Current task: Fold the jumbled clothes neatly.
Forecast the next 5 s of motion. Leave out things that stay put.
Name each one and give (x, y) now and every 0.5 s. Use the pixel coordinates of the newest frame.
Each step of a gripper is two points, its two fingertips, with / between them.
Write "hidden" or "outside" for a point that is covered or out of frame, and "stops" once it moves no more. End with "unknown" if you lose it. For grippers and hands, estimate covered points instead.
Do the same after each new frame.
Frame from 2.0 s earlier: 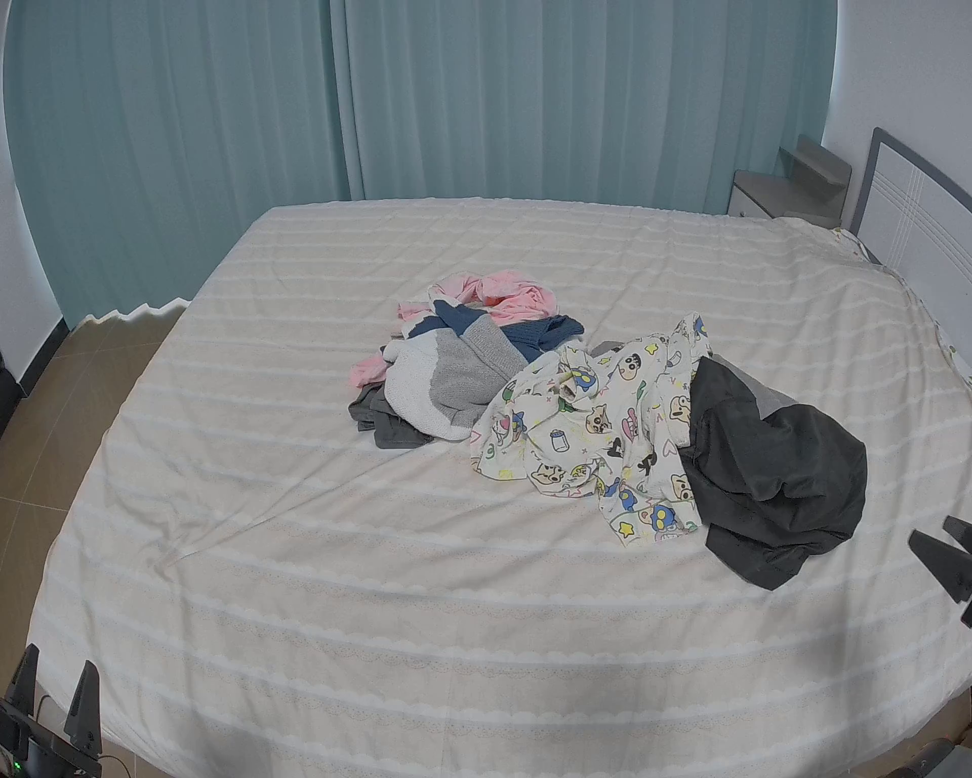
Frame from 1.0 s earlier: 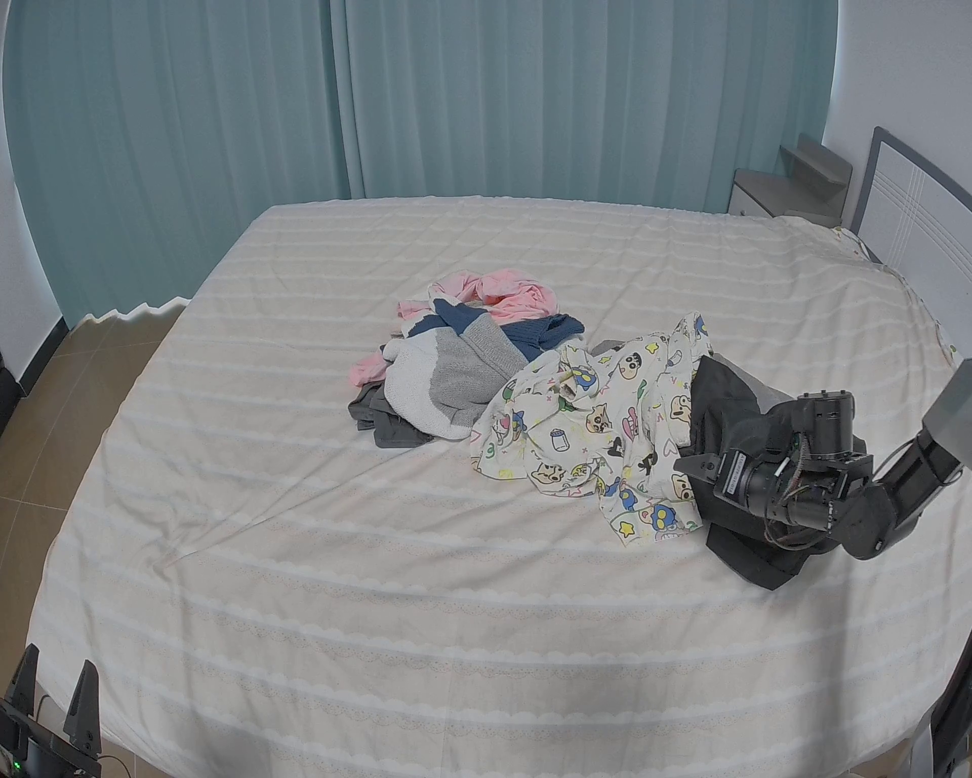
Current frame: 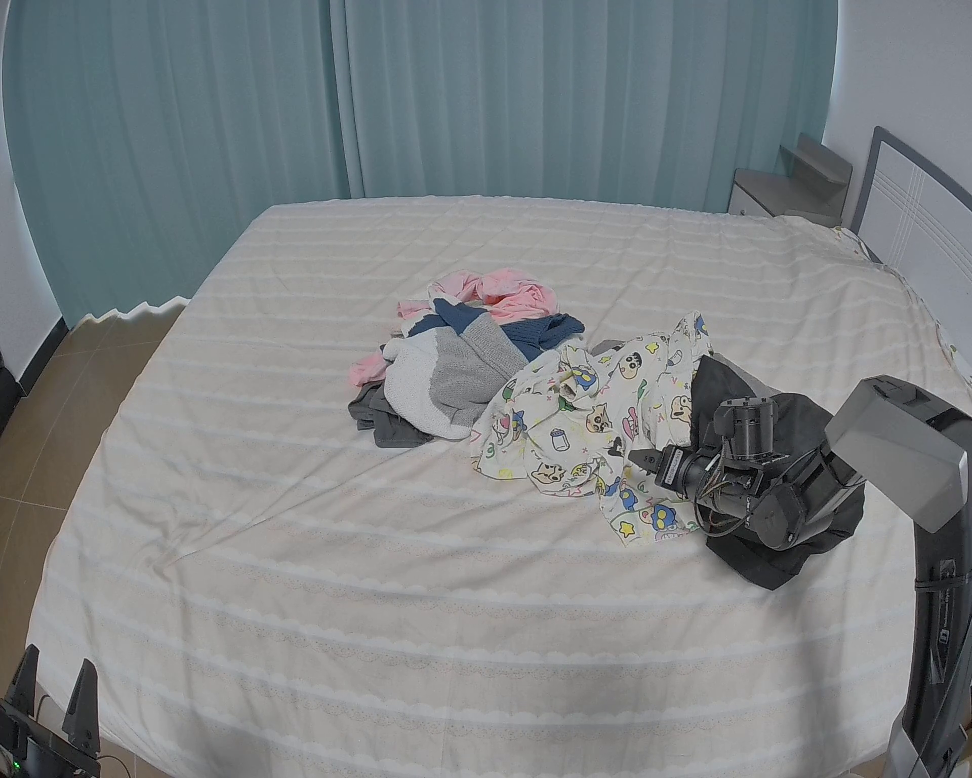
white cartoon-print pajama shirt: (598, 427) (598, 427) (603, 427) (620, 431) (638, 422) (654, 401) (670, 378) (639, 373) (603, 357) (570, 330) (559, 313)
robot's left gripper: (35, 652)/(86, 668) (35, 652)/(85, 667) (35, 653)/(86, 668) (34, 651)/(87, 668) outside/(46, 695) (79, 593)/(115, 709) (233, 674)/outside (294, 723)/outside (363, 689)/outside (443, 664)/(516, 750) (451, 617)/(542, 677)
robot's right gripper: (631, 448)/(682, 468) (623, 458)/(654, 467) (662, 455)/(664, 456) (691, 457)/(693, 458) (732, 419)/(734, 420) (740, 350)/(741, 352) (730, 137)/(731, 140) (690, 5)/(691, 10) outside outside outside

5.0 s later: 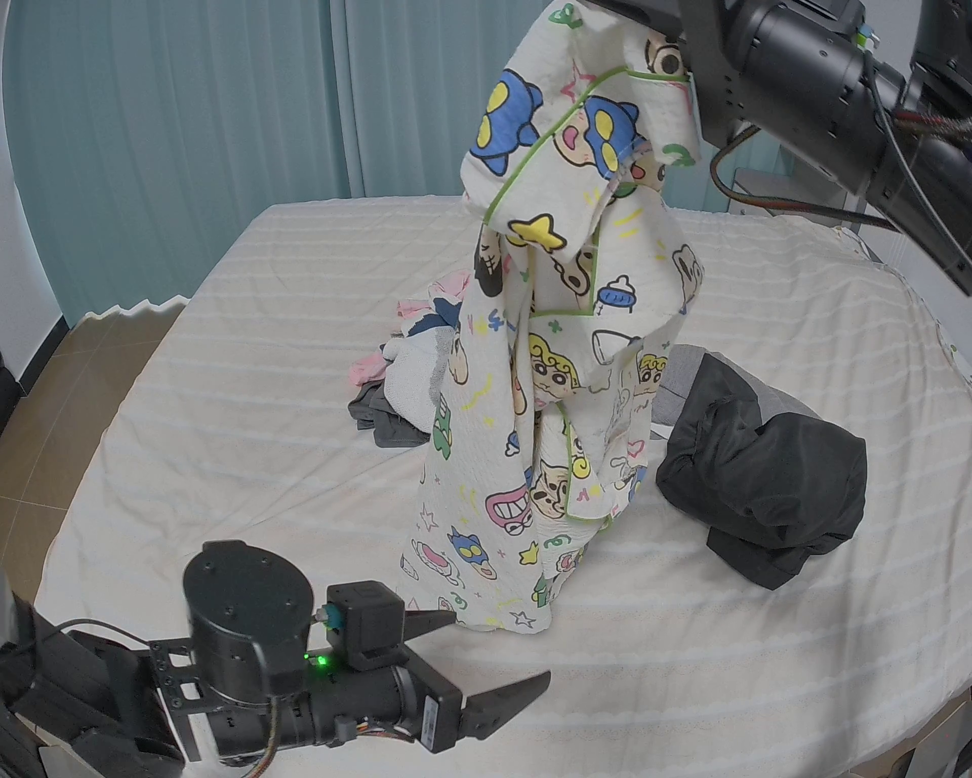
white cartoon-print pajama shirt: (559, 313) (608, 306) (618, 308) (612, 318) (604, 336) (596, 351) (595, 348) (601, 343) (605, 343) (609, 345) (612, 357)
robot's left gripper: (451, 617)/(542, 677) (476, 551)/(576, 585) (457, 526)/(556, 541) (358, 492)/(451, 497) (345, 538)/(430, 556) (433, 602)/(515, 634) (445, 551)/(533, 564) (420, 528)/(506, 543) (410, 506)/(495, 518) (435, 493)/(517, 505) (475, 507)/(478, 507)
robot's right gripper: outside outside outside outside (658, 9)/(660, 14) (611, 51)/(613, 56) (616, 35)/(618, 39) (632, 21)/(634, 25) (635, 19)/(638, 24) (633, 21)/(635, 26) (654, 37)/(656, 42)

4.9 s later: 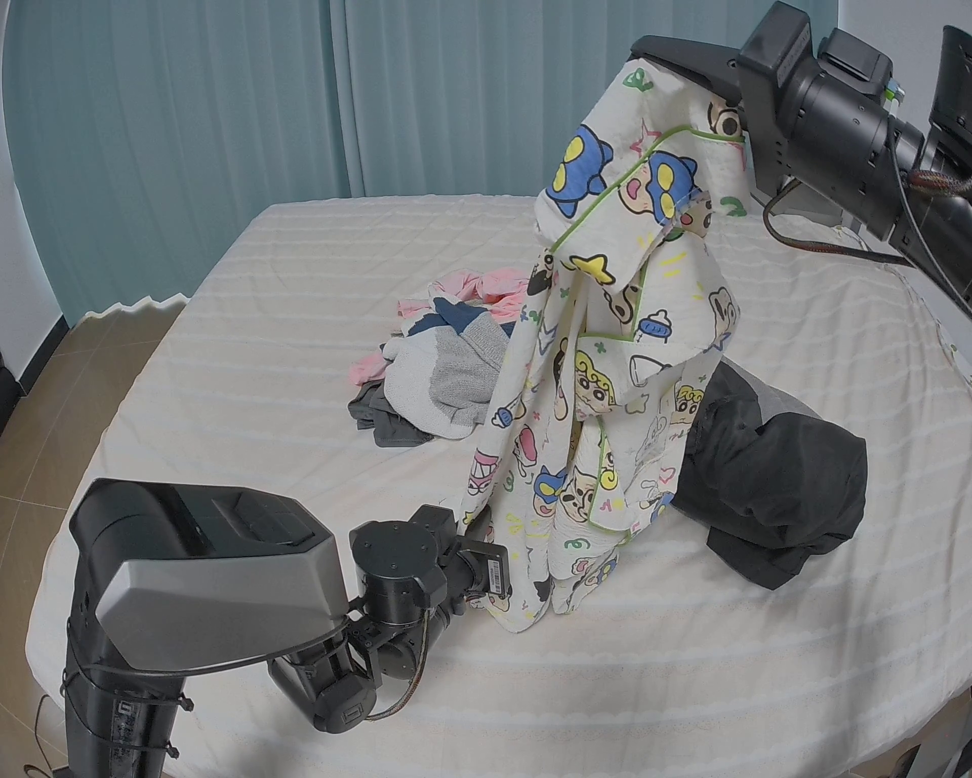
white cartoon-print pajama shirt: (607, 349) (631, 386) (626, 404) (570, 383) (529, 366) (519, 360) (525, 380) (518, 406) (512, 401) (510, 411) (504, 406)
robot's left gripper: (478, 505)/(481, 505) (429, 472)/(433, 472) (342, 399)/(346, 399) (233, 263)/(236, 262) (135, 178)/(137, 175) (122, 216)/(124, 214) (114, 248)/(116, 246) (109, 264)/(111, 262) (106, 265)/(108, 263) stops
robot's right gripper: (645, 29)/(647, 34) (718, 108)/(720, 112) (797, 132)/(798, 136) (844, 151)/(844, 155) (908, 128)/(908, 132) (923, 137)/(922, 141) (934, 143)/(932, 146) (927, 161)/(926, 164) (923, 166)/(922, 169) (909, 170)/(908, 173) (902, 174)/(901, 178)

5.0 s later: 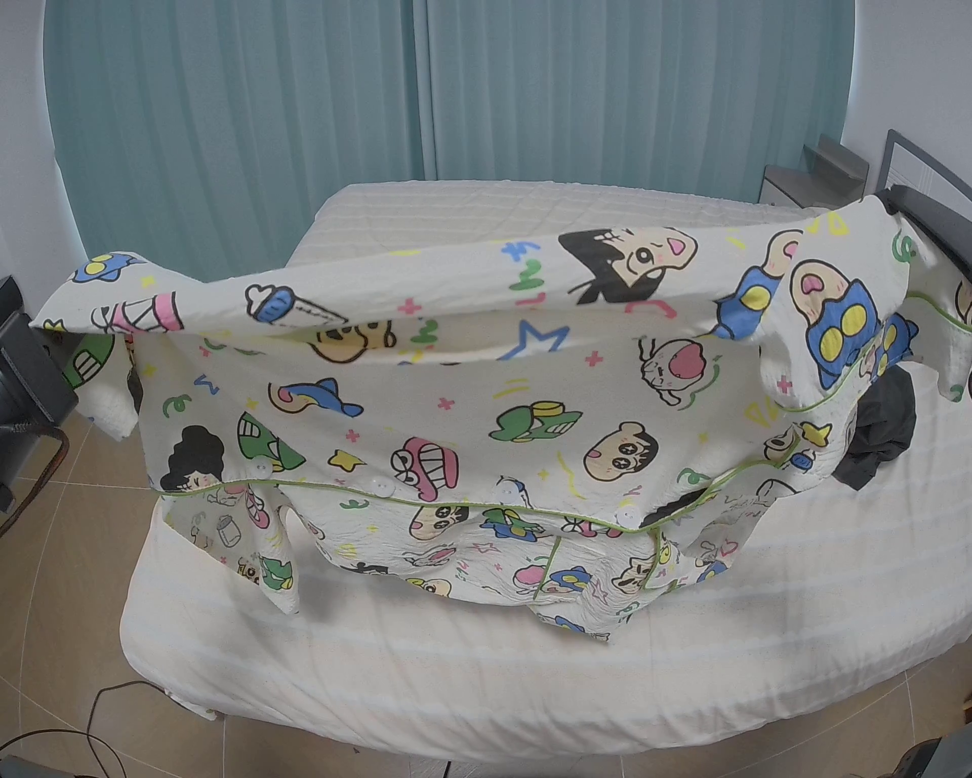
white cartoon-print pajama shirt: (504, 406) (504, 416) (509, 394) (516, 413) (541, 485) (552, 516) (562, 520) (544, 520) (532, 542) (526, 563) (521, 583)
robot's left gripper: (103, 270)/(105, 268) (101, 285)/(103, 283) (95, 288)/(97, 287) (88, 307)/(90, 305) (114, 379)/(116, 379) (185, 479)/(188, 479) (234, 459)/(237, 459) (256, 426)/(259, 426) (286, 409)/(289, 409) (312, 425)/(315, 425) (321, 425)/(324, 425)
robot's right gripper: (902, 174)/(901, 178) (901, 176)/(900, 180) (911, 172)/(909, 175) (933, 178)/(932, 181) (911, 216)/(910, 219) (844, 298)/(844, 300) (813, 284)/(814, 286) (783, 276)/(784, 278) (756, 289)/(757, 291) (721, 328)/(723, 329) (709, 348)/(711, 350)

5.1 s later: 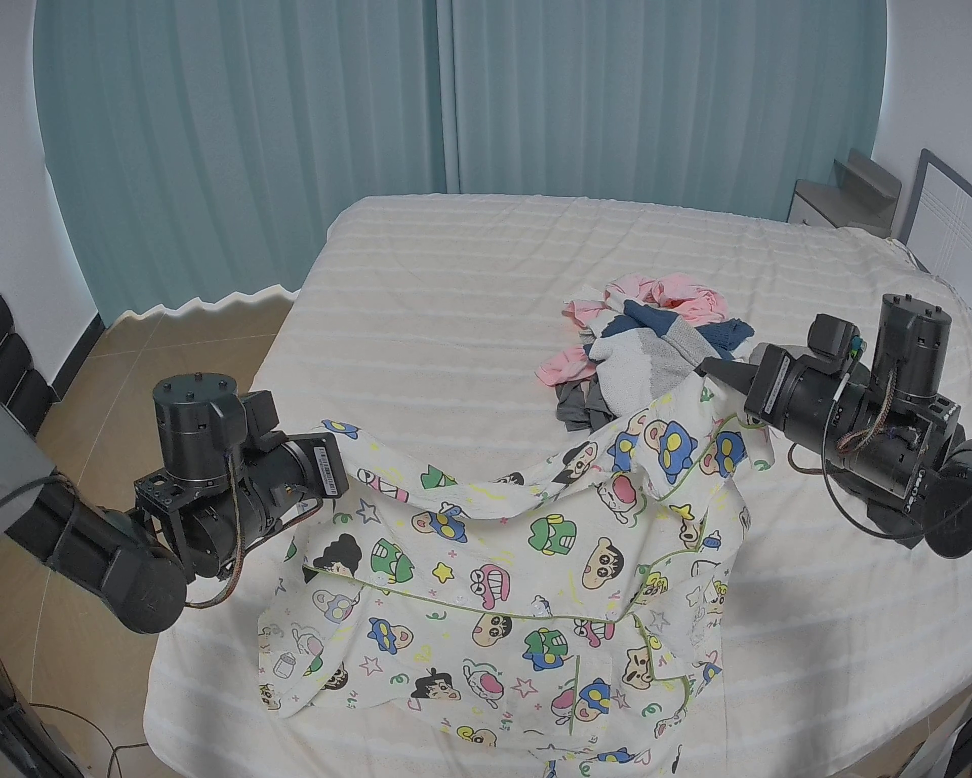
white cartoon-print pajama shirt: (519, 587) (510, 594) (500, 595) (495, 591) (493, 583) (492, 573) stops
robot's left gripper: (325, 429)/(327, 429) (333, 449)/(335, 449) (339, 444)/(341, 444) (338, 437)/(341, 436) (285, 420)/(345, 397) (214, 420)/(268, 393) (228, 472)/(274, 439) (270, 523)/(304, 469) (304, 534)/(332, 473) (317, 513)/(348, 457) (318, 530)/(350, 475)
robot's right gripper: (706, 354)/(708, 355) (683, 368)/(685, 369) (659, 391)/(661, 392) (644, 398)/(647, 399) (642, 369)/(691, 396) (661, 386)/(700, 430) (692, 385)/(723, 438) (635, 405)/(668, 470) (751, 374)/(770, 452) (796, 368)/(807, 449) (797, 366)/(808, 447)

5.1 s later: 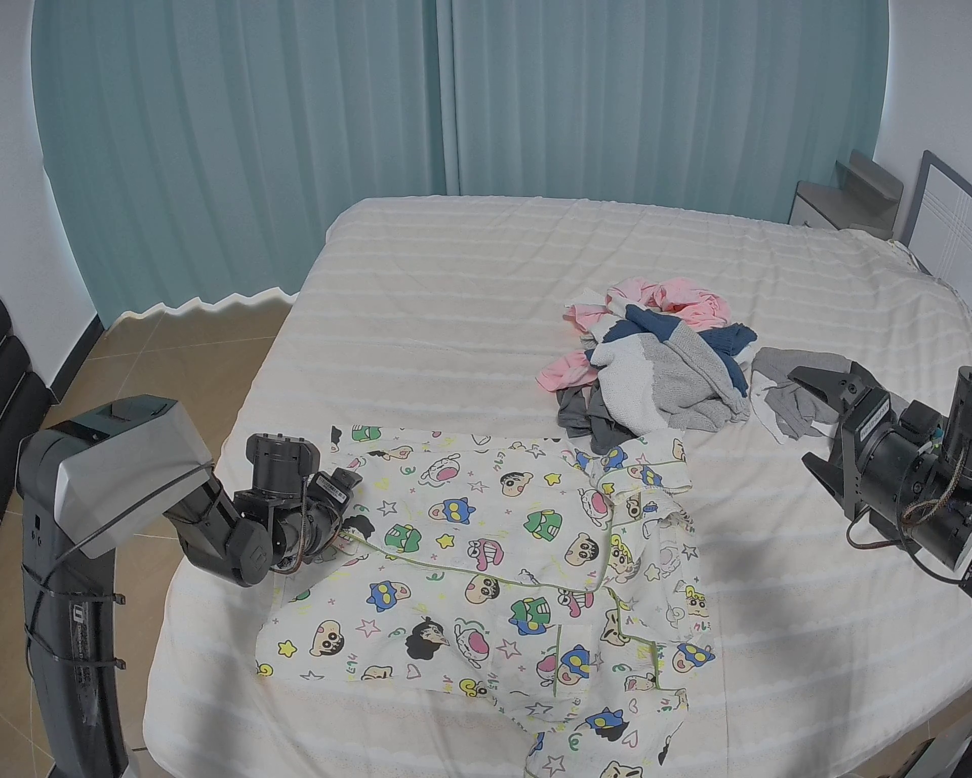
robot's left gripper: (321, 531)/(354, 476) (330, 506)/(331, 504) (316, 474)/(318, 472) (316, 495)/(318, 493) (314, 542)/(336, 486) (318, 537)/(339, 473) (321, 528)/(345, 467) (330, 501)/(333, 492) (313, 484)/(314, 481) (306, 471)/(309, 469) (294, 531)/(324, 515)
robot's right gripper: (797, 366)/(808, 447) (796, 365)/(807, 447) (795, 367)/(806, 448) (794, 376)/(805, 456) (790, 384)/(802, 464) (790, 384)/(802, 464) (793, 376)/(804, 456) (796, 372)/(806, 452) (801, 367)/(809, 448) (801, 374)/(810, 454) (803, 376)/(812, 456)

